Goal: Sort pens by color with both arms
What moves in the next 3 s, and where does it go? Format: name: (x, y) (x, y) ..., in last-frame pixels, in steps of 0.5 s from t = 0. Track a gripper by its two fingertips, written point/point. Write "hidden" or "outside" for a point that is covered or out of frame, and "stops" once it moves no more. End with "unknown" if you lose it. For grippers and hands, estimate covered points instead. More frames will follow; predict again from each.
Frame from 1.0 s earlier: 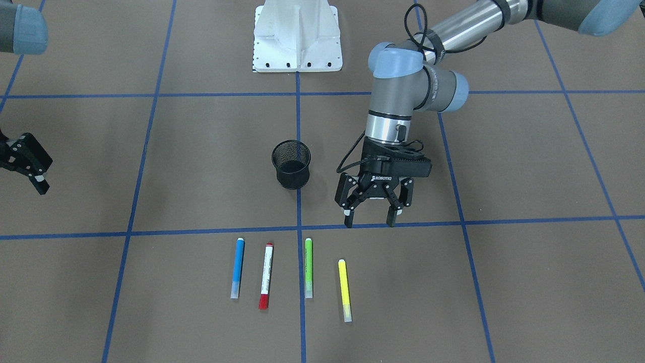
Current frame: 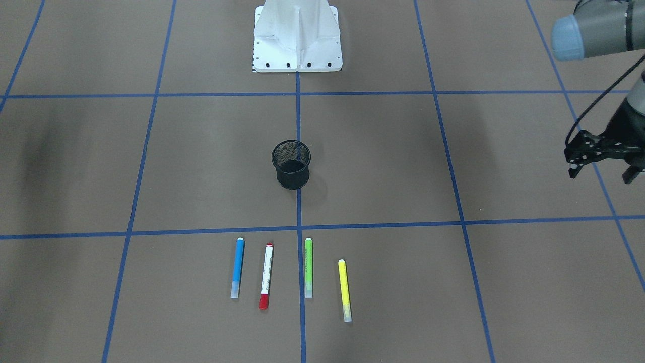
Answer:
robot's left gripper: (623, 182)/(573, 176) outside/(637, 166) outside outside outside outside outside

